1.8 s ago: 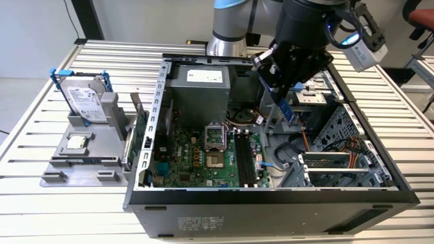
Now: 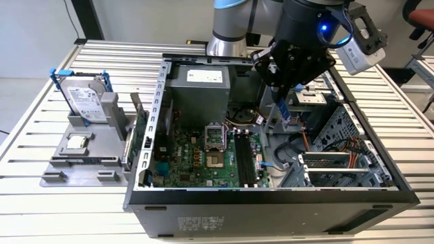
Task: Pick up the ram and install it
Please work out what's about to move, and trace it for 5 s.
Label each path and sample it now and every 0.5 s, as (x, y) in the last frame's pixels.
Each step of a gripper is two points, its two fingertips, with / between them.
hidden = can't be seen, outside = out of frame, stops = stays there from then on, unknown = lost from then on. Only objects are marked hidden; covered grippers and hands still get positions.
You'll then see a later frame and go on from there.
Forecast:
gripper: (277, 99)/(277, 99) (277, 100)/(277, 100) (276, 102)/(276, 102) (275, 104)/(275, 104) stops

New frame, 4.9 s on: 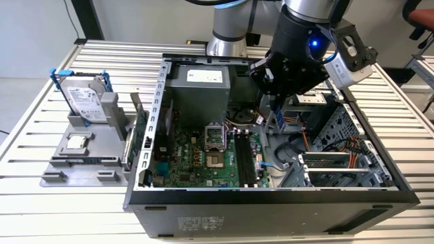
blue RAM stick: (275, 108) (274, 112) (273, 115) (271, 117) (270, 120) (269, 123) (268, 126) (267, 129) (266, 131) (265, 133) (264, 135)
gripper: (275, 107)/(275, 107) (273, 110)/(273, 110) (272, 113)/(272, 113) (271, 116)/(271, 116) (270, 119)/(270, 119) (269, 122)/(269, 122) (268, 125)/(268, 125) (267, 127)/(267, 127) (266, 128)/(266, 128) (265, 131)/(265, 131) (264, 134)/(264, 134)

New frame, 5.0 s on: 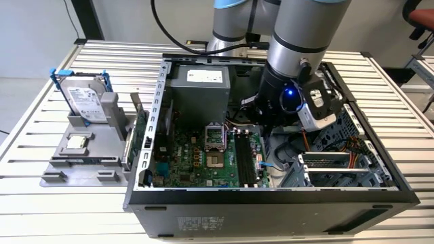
blue RAM stick: (264, 135) (263, 137) (261, 139) (260, 141) (258, 145) (257, 147) (256, 148) (256, 150) (255, 151) stops
gripper: (264, 134)/(264, 134) (263, 136)/(263, 136) (261, 137)/(261, 137) (259, 140)/(259, 140) (257, 143)/(257, 143) (257, 147)/(257, 147) (256, 149)/(256, 149) (256, 149)/(256, 149) (256, 150)/(256, 150) (255, 152)/(255, 152) (254, 154)/(254, 154)

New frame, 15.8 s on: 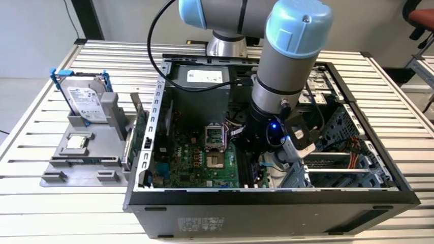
gripper: (253, 159)/(253, 159) (272, 155)/(235, 156) (273, 154)/(236, 154) (276, 148)/(237, 148) (278, 144)/(238, 144) (257, 147)/(257, 147) stops

